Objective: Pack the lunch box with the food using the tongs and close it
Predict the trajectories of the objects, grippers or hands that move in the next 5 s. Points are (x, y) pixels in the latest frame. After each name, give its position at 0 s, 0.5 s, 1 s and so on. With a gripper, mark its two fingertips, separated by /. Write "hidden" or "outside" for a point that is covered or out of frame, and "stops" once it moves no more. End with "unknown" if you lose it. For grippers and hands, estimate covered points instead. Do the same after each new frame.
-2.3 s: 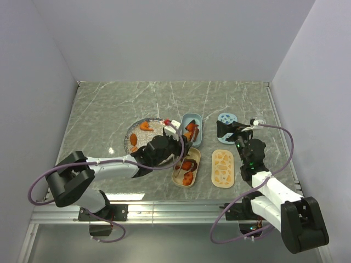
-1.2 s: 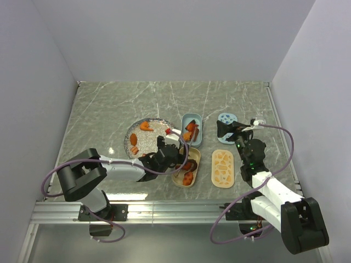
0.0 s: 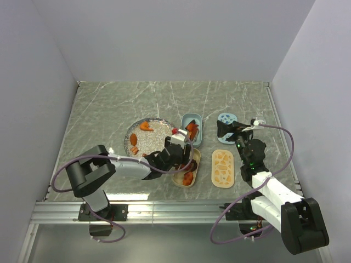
metal tongs: (185, 153) (169, 146) (149, 142) (158, 153) (158, 153) (158, 153) (153, 147) (146, 139) (141, 137) (141, 141) (141, 142)
robot's left gripper: (177, 147)/(189, 152) (173, 140)/(186, 144) (141, 135)/(156, 136) (135, 136)/(151, 137) (143, 144)/(161, 146) (147, 148)/(164, 152) (151, 148)/(160, 150) (138, 133)/(148, 134) (136, 136)/(145, 136) (138, 142)/(148, 142) (138, 144)/(148, 144)

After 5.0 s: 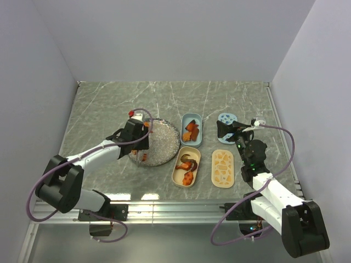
robot's left gripper: (138, 144)/(148, 144) (139, 144)/(147, 144) (141, 139)/(144, 139) (136, 139)/(147, 139) (137, 139)/(147, 139) (138, 139)/(148, 139) (138, 139)/(147, 139) (137, 139)/(146, 139) (137, 140)/(144, 140) (140, 134)/(144, 134) (136, 136)/(144, 136)

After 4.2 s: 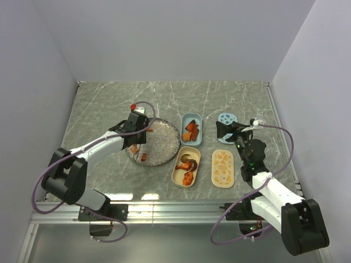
metal tongs: (141, 138) (140, 137) (140, 136) (140, 138) (141, 140) (141, 139) (141, 138) (141, 137) (139, 135) (152, 133) (166, 133)
robot's left gripper: (138, 139)/(143, 139) (141, 135)/(144, 135) (135, 137)/(144, 137) (135, 142)/(145, 142) (134, 142)/(145, 143) (135, 143)/(145, 143) (138, 140)/(144, 141) (139, 139)/(143, 139) (135, 132)/(142, 131) (152, 135)/(159, 136) (164, 133)/(167, 135)
robot's right gripper: (217, 121)/(232, 121) (217, 121)/(232, 122) (217, 121)/(232, 122) (217, 122)/(232, 122) (217, 122)/(232, 122) (216, 122)/(231, 122) (216, 122)/(231, 122) (216, 122)/(231, 122) (200, 125)/(214, 121) (178, 128)/(191, 120) (184, 131)/(199, 119)

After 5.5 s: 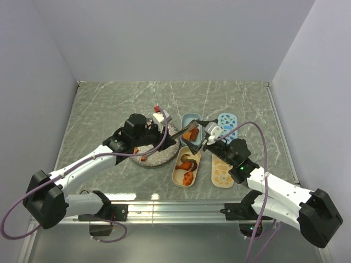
metal tongs: (171, 137) (167, 141) (163, 139) (161, 139) (162, 139) (163, 139) (162, 138) (140, 114) (124, 109) (123, 110) (122, 112)
robot's left gripper: (173, 139)/(175, 142) (172, 142)/(174, 145) (171, 141)/(173, 144) (169, 136)/(170, 139) (166, 139)/(168, 143) (162, 140)/(164, 144) (159, 138)/(161, 141) (144, 113)/(147, 114) (123, 110)/(126, 110) (117, 115)/(124, 115) (106, 118)/(123, 116)
robot's right gripper: (183, 137)/(196, 121) (176, 133)/(186, 115) (173, 144)/(177, 124) (172, 149)/(173, 130) (170, 140)/(174, 123) (167, 140)/(169, 125) (167, 140)/(169, 125) (176, 145)/(183, 128) (179, 143)/(187, 127) stops

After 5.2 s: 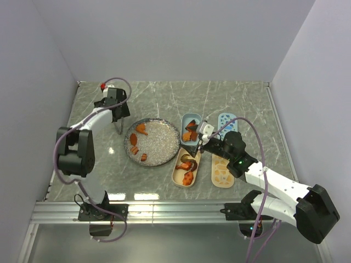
robot's left gripper: (105, 119)/(122, 115) (113, 124)/(129, 118) (110, 117)/(125, 111) (114, 118)/(122, 116) (115, 118)/(122, 116) (122, 120)/(128, 119) (135, 137)/(142, 137) (130, 140)/(138, 138) (133, 140)/(141, 138) (137, 147)/(146, 145) (138, 146)/(147, 144)
robot's right gripper: (179, 144)/(187, 128) (179, 144)/(187, 128) (179, 145)/(187, 128) (179, 145)/(187, 128) (179, 146)/(187, 129) (180, 142)/(190, 126) (191, 129)/(204, 116) (191, 130)/(203, 116) (196, 140)/(207, 125) stops

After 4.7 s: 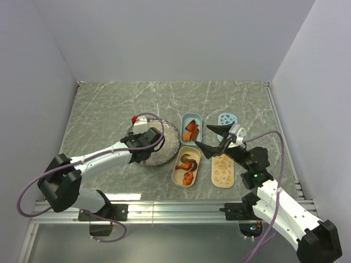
robot's left gripper: (137, 147)/(146, 145) (137, 144)/(146, 142) (138, 144)/(147, 143) (140, 143)/(148, 143) (140, 144)/(149, 143) (141, 143)/(147, 143) (140, 140)/(144, 140) (138, 139)/(147, 139) (137, 145)/(148, 145) (141, 146)/(152, 146) (141, 146)/(151, 146)

